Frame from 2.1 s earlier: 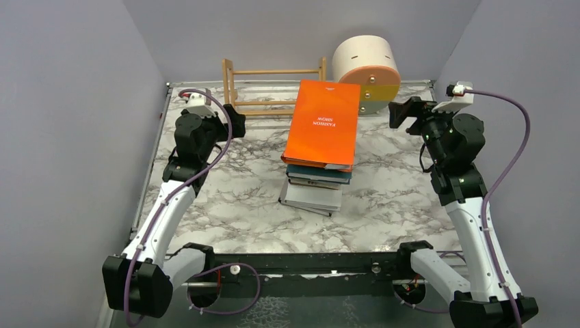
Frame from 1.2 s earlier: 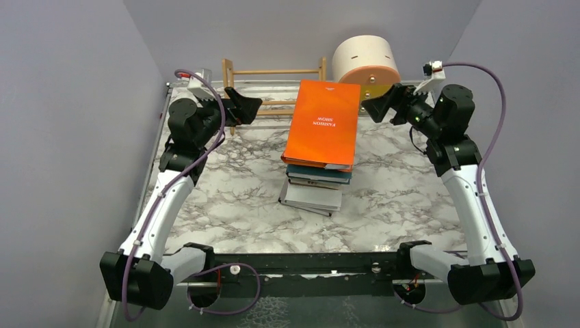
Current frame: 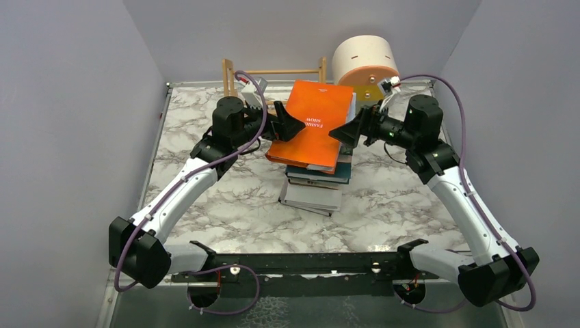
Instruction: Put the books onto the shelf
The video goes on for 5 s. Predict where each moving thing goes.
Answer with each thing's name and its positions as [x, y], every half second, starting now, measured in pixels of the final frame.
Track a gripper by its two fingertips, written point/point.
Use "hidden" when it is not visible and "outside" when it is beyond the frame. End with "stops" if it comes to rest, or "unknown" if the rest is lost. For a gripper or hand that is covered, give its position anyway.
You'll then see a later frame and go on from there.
orange Fashion Show book: [312, 124] [311, 123] [309, 123] [308, 121] [310, 116] [310, 111] [305, 106] [299, 101] [297, 100] [296, 103] [296, 105]
floral Designer Fate book: [327, 128] [328, 128] [329, 128] [329, 128] [331, 128] [331, 127] [330, 126] [330, 125] [331, 123] [332, 120] [333, 116]
robot's left gripper: [284, 120]/[305, 124] [282, 119]/[302, 123] [281, 117]/[299, 121] [288, 124]/[302, 127] [292, 119]/[297, 120] [291, 113]/[294, 113] [274, 94]/[277, 94] [275, 92]/[278, 92] [278, 99]/[280, 99] [279, 101]/[282, 102] [284, 108]/[285, 109]
robot's right gripper: [330, 132]/[344, 126] [328, 128]/[343, 123] [326, 128]/[341, 124] [326, 127]/[341, 122] [324, 123]/[340, 118] [323, 117]/[339, 112] [333, 105]/[355, 99] [328, 108]/[347, 103] [320, 111]/[332, 106] [319, 109]/[325, 107] [317, 106]/[323, 103]

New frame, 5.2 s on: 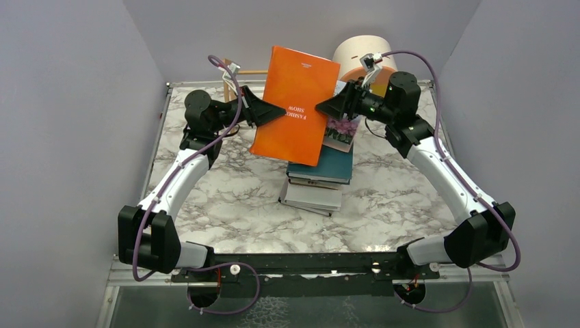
orange Fashion Show book: [295, 106] [278, 94] [243, 60] [237, 40] [247, 41] [246, 61] [238, 75] stops
robot's left gripper: [285, 109]/[285, 109] [269, 97]/[270, 98] [232, 66]/[234, 67] [223, 46]/[225, 45] [247, 46]/[250, 46] [242, 67]/[245, 67] [234, 78]/[237, 78] [231, 80]/[234, 79] [231, 78]/[234, 78] [233, 81]/[236, 82] [225, 85]/[238, 85]
robot's right gripper: [316, 106]/[324, 103] [323, 106]/[337, 96] [337, 107]/[357, 99] [337, 118]/[358, 111] [336, 121]/[357, 114] stops

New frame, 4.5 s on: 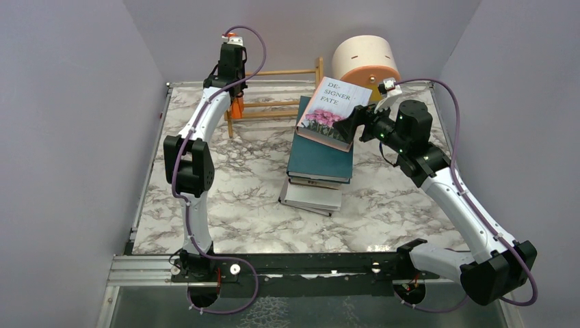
robot's left gripper: [233, 81]/[236, 82] [225, 85]/[238, 85] [219, 85]/[233, 85] [207, 87]/[221, 85] [201, 74]/[216, 70] [263, 68]/[278, 67] [290, 87]/[303, 88] [299, 91]/[311, 93] [308, 97]/[319, 98] [306, 100]/[317, 102] [299, 102]/[310, 104]
robot's right gripper: [334, 123]/[355, 116] [334, 123]/[355, 116] [333, 124]/[354, 116] [333, 124]/[353, 117] [333, 124]/[354, 117] [342, 116]/[367, 115] [340, 116]/[364, 117] [336, 118]/[358, 119] [333, 119]/[354, 119] [331, 121]/[350, 119] [328, 124]/[346, 120]

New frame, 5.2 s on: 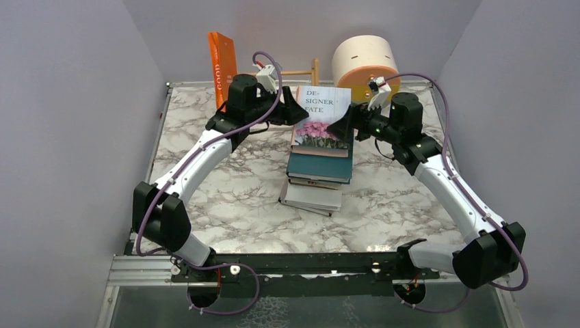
floral Designer Fate book: [322, 121] [318, 121] [314, 121] [312, 121] [312, 119] [309, 115] [307, 106] [286, 76] [265, 62] [252, 65] [244, 72]
robot's left gripper: [297, 112]/[308, 113] [293, 117]/[304, 118] [290, 116]/[302, 116] [290, 117]/[302, 117] [294, 119]/[303, 119] [296, 119]/[304, 118] [301, 109]/[305, 108] [281, 89]/[286, 88] [243, 41]/[254, 40] [236, 68]/[247, 68] [233, 77]/[244, 77]
robot's right gripper: [327, 127]/[345, 122] [325, 128]/[341, 122] [322, 130]/[338, 122] [321, 130]/[337, 122] [320, 128]/[335, 121] [316, 126]/[331, 118] [313, 120]/[329, 110] [321, 112]/[342, 102] [331, 118]/[354, 109] [330, 122]/[353, 114] [329, 124]/[352, 116]

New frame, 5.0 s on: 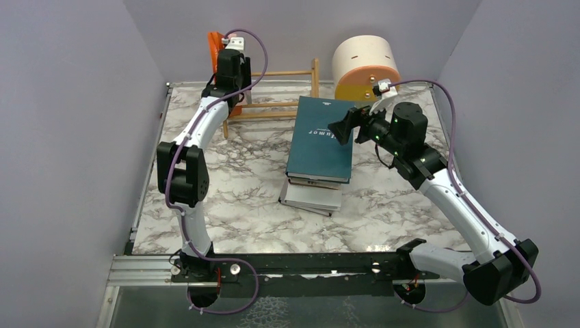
robot's left gripper: [233, 77]/[244, 77] [234, 83]/[245, 84] [235, 85]/[246, 86] [234, 86]/[245, 87] [234, 86]/[245, 87] [231, 84]/[246, 85] [228, 79]/[246, 80] [219, 57]/[241, 56] [276, 96]/[295, 98] [278, 123]/[296, 124] [286, 128]/[303, 130]
robot's right gripper: [329, 125]/[352, 116] [329, 125]/[352, 117] [328, 125]/[351, 117] [328, 125]/[351, 117] [328, 126]/[350, 118] [326, 128]/[348, 119] [326, 128]/[348, 119] [326, 126]/[349, 119] [333, 131]/[356, 128] [332, 141]/[355, 139] [331, 143]/[350, 140]

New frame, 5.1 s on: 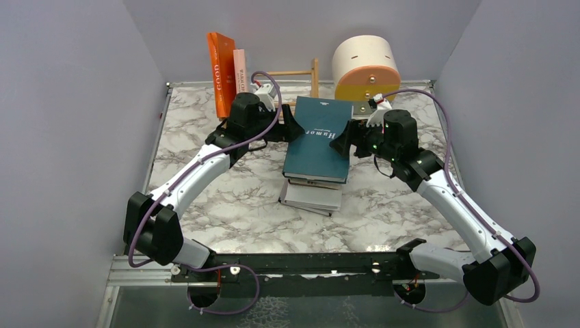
teal Humor book: [319, 140] [316, 139] [315, 137] [311, 137] [309, 136] [307, 130] [305, 124] [305, 112] [286, 79] [262, 52] [254, 58]
robot's left gripper: [288, 129]/[304, 131] [290, 132]/[303, 133] [290, 133]/[300, 133] [288, 138]/[297, 137] [290, 140]/[298, 139] [293, 138]/[299, 136] [296, 128]/[300, 127] [297, 121]/[300, 121] [275, 86]/[280, 88] [251, 62]/[259, 61] [249, 64]/[260, 64]
robot's right gripper: [331, 143]/[350, 140] [329, 142]/[347, 139] [327, 139]/[344, 136] [325, 139]/[342, 136] [323, 139]/[339, 135] [320, 139]/[334, 135] [319, 137]/[333, 132] [326, 132]/[344, 125] [338, 126]/[360, 119] [337, 127]/[359, 120] [334, 129]/[356, 122]

